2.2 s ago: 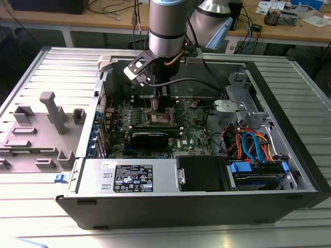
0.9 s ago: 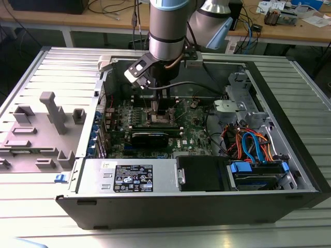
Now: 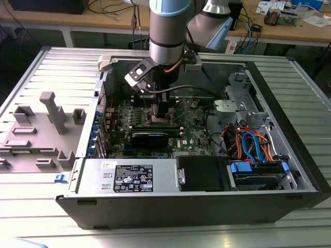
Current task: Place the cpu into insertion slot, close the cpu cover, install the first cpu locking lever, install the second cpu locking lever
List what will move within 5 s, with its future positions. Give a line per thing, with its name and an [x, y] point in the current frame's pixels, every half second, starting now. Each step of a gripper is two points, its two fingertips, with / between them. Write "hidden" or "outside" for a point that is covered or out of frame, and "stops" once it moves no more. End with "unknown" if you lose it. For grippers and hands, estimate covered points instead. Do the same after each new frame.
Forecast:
gripper: [161, 117]/[160, 106] [161, 119]/[160, 108] [160, 121]/[160, 110] stops

